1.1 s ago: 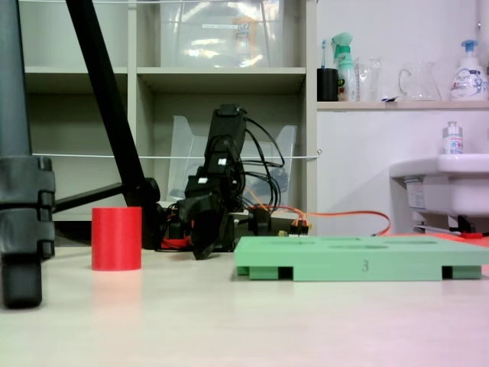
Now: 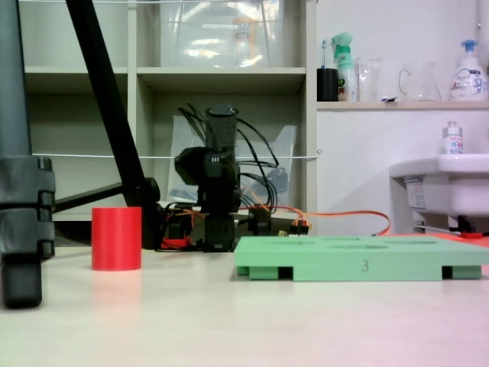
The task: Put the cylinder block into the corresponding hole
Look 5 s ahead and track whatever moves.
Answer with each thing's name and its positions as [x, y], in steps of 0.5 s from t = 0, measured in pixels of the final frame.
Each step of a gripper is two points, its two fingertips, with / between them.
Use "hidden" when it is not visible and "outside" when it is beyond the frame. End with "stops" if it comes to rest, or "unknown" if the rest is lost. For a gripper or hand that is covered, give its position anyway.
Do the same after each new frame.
red cylinder block: [116, 239] [116, 239] [116, 239] [115, 239] [109, 237] [140, 210] [312, 174] [378, 194] [410, 212] [410, 223] [409, 237]
black robot gripper: [183, 165]/[176, 164] [147, 191]/[141, 190] [158, 213]/[126, 208] [131, 226]/[107, 220] [118, 224]/[95, 222] [157, 196]/[105, 201] [344, 161]/[291, 163] [408, 180]/[365, 183] [437, 200]/[400, 203] [432, 203]/[395, 211] [406, 187]/[374, 197]

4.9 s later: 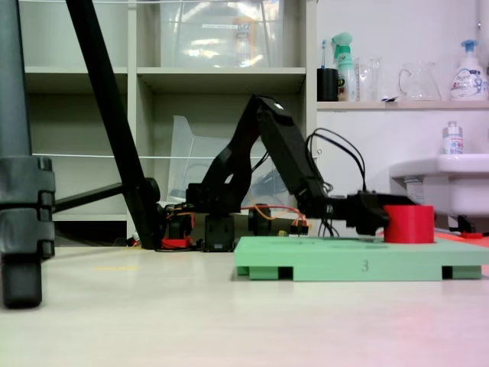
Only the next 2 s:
black robot gripper: [423, 207]/[387, 221] [338, 108]/[324, 102] [209, 216]/[196, 216] [210, 254]/[204, 253] [211, 258]/[205, 258]

